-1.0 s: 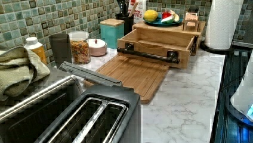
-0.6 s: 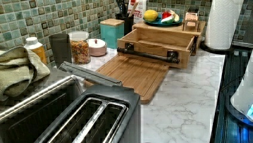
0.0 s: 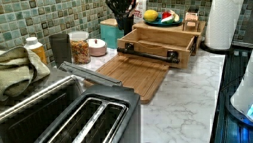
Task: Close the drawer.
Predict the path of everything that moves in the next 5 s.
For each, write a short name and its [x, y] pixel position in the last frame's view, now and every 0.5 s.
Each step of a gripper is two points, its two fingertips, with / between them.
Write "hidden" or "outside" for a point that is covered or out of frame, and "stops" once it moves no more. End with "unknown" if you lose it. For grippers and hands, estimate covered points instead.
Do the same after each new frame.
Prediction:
wooden drawer with dark metal handle: [156, 48] [156, 48] [156, 48] [156, 48] [156, 47] [158, 45] [162, 42] [164, 39] [166, 37] stops
black robot gripper: [120, 30]/[123, 29] [130, 46]/[133, 45] [131, 51]/[133, 51] [131, 57]/[134, 56] [133, 60]/[136, 59] [139, 59]/[141, 58] [144, 54]/[147, 53] [149, 48]/[151, 47] [152, 45]/[154, 44] stops

